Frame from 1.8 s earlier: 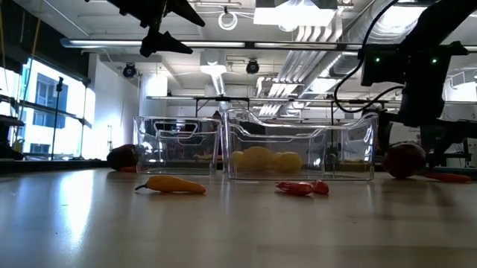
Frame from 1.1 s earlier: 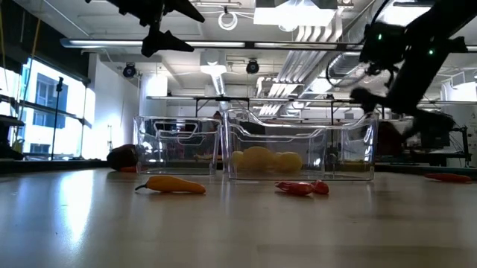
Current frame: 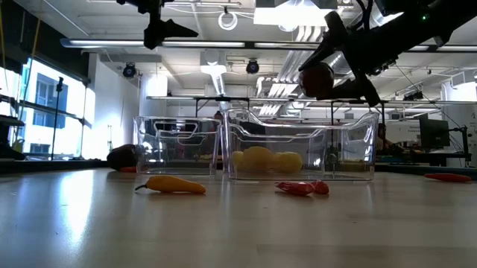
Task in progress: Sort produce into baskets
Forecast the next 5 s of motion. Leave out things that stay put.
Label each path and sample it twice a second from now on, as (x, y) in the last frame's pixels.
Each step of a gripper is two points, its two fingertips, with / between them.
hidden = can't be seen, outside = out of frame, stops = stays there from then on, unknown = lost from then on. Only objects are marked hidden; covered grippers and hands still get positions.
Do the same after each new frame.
dark red potato: (316, 80) (293, 109) (270, 139) (256, 157) stops
large lumpy dark potato: hidden hidden hidden hidden hidden hidden hidden hidden (411, 55) (303, 67) (297, 123)
robot's left gripper: (197, 35)/(204, 1) (204, 14)/outside outside outside outside outside outside outside outside (194, 11)/outside (191, 18)/outside
robot's right gripper: (300, 71)/(316, 98) (306, 23)/(314, 57) outside outside/(420, 38) outside outside outside outside (365, 24)/(378, 48) (289, 53)/(311, 63) (288, 87)/(314, 97)

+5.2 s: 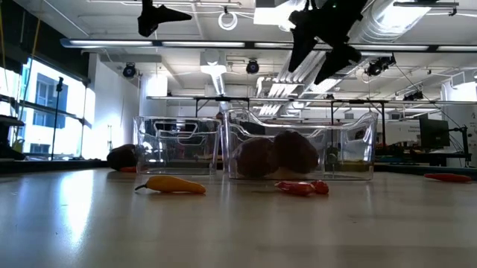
dark red potato: (125, 157) (125, 157) (125, 157) (125, 157) (125, 157) (125, 157) (125, 157) (124, 157) (120, 155) (138, 129) (191, 75)
robot's left gripper: (191, 18)/outside (190, 23)/outside (120, 89)/(140, 83) (114, 130)/(134, 130) (117, 143)/(137, 142) (127, 145)/(138, 145) (124, 145)/(125, 145) (127, 151)/(123, 154) (120, 161)/(119, 164) (125, 125)/(133, 126) (179, 48)/(187, 28)
robot's right gripper: (291, 73)/(315, 84) (296, 66)/(318, 77) (297, 69)/(320, 78) (297, 70)/(320, 79) (296, 69)/(319, 80) (296, 69)/(319, 80) (296, 69)/(320, 80) (296, 69)/(320, 80) (296, 69)/(320, 80) (298, 71)/(321, 80) (303, 74)/(329, 83)

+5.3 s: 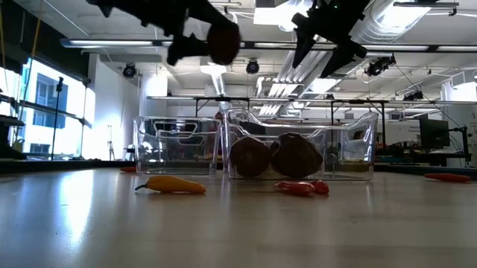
dark red potato: (250, 156) (255, 156) (259, 155) (263, 157) stops
dark red potato: (223, 42) (235, 91) (248, 139) (250, 153) (250, 156) stops
dark red potato: hidden hidden hidden hidden hidden hidden hidden hidden (206, 36) (249, 53) (287, 83)
robot's left gripper: (219, 53)/(228, 29) (251, 68)/(261, 46) (248, 65)/(261, 37) (165, 43)/(172, 3) outside outside outside outside (91, 50)/(128, 16) (254, 72)/(270, 44) (300, 82)/(315, 57)
robot's right gripper: (295, 68)/(321, 78) (292, 51)/(316, 65) (293, 50)/(317, 65) (299, 57)/(323, 69) (302, 61)/(327, 70) (308, 65)/(332, 72) (317, 71)/(339, 75) (316, 71)/(338, 75) (315, 70)/(338, 75) (314, 66)/(340, 75) (318, 47)/(344, 60)

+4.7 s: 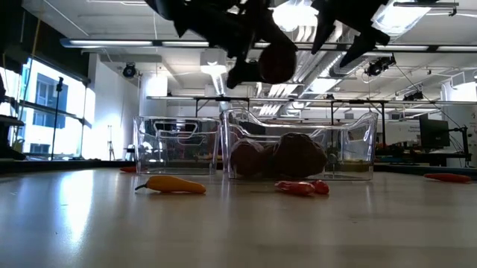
dark red potato: (277, 63) (293, 96) (309, 129) (322, 155) (327, 158) stops
small pale orange pepper: hidden hidden hidden hidden hidden hidden hidden hidden (194, 92) (193, 152) (192, 167)
robot's left gripper: (278, 79)/(292, 51) (301, 79)/(315, 55) (297, 77)/(314, 46) (251, 27)/outside (230, 29)/outside (222, 6)/outside outside outside outside stops
robot's right gripper: (313, 55)/(340, 67) (319, 49)/(345, 61) (320, 50)/(347, 60) (349, 75)/(374, 90) outside outside outside (345, 95)/(346, 96) (203, 78)/(203, 78) (190, 83)/(198, 90) (259, 65)/(262, 78)

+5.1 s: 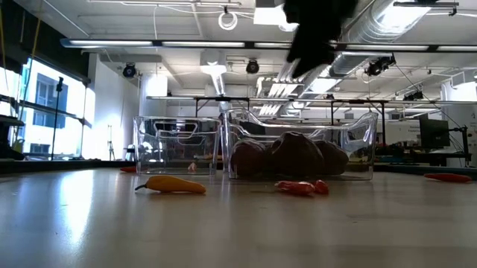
small red chili pepper: (319, 187) (319, 187) (319, 187) (325, 187) (316, 140) (257, 69) (205, 97) (200, 169) stops
robot's right gripper: (287, 63)/(291, 77) (476, 48)/outside (330, 143)/(361, 161) (303, 185)/(336, 189) (340, 181)/(342, 181) (234, 47)/(235, 48) (200, 66)/(207, 74) (285, 70)/(296, 77) (411, 116)/(432, 120) (430, 147)/(447, 145) (445, 177)/(462, 174)

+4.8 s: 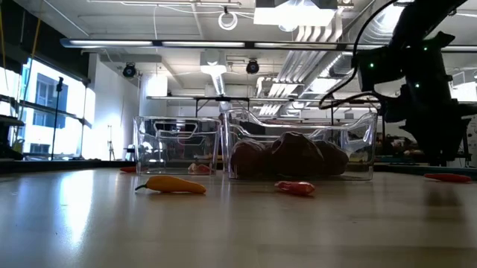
long red-orange chili pepper: (448, 177) (440, 172) (388, 125) (278, 67) (195, 115) (155, 169) stops
robot's left gripper: outside outside outside outside outside outside (110, 76)/(123, 67) (110, 132)/(114, 122) (118, 140)/(119, 138) (129, 154)/(123, 156) (134, 163)/(128, 168)
robot's right gripper: (435, 164)/(451, 161) (452, 183)/(466, 180) (395, 130)/(396, 130) (279, 80)/(281, 81) (198, 80)/(202, 87) (225, 62)/(235, 75) (279, 62)/(288, 78) (278, 54)/(286, 72) (274, 47)/(282, 66) stops

